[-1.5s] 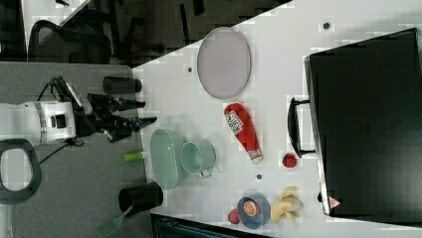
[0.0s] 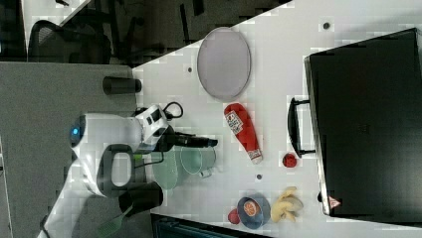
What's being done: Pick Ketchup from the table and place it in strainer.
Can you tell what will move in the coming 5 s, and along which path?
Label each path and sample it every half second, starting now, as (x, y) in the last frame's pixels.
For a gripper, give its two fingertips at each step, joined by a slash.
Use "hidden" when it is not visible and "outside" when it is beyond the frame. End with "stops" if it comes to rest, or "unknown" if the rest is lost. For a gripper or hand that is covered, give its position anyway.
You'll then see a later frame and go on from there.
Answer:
red ketchup bottle: (243, 130) (243, 130) (243, 131) (242, 133) (242, 134) (208, 131) (159, 126) (144, 135) (140, 148) (145, 158) (168, 161)
black robot gripper: (217, 143)/(206, 140) (227, 129)/(219, 127) (235, 129)/(227, 127) (242, 135)/(234, 132) (250, 140)/(241, 136) (219, 139)/(210, 137) (170, 134)/(161, 135) (154, 143)/(146, 144) (148, 155)/(141, 156) (150, 164)/(144, 164) (164, 163)/(160, 162)

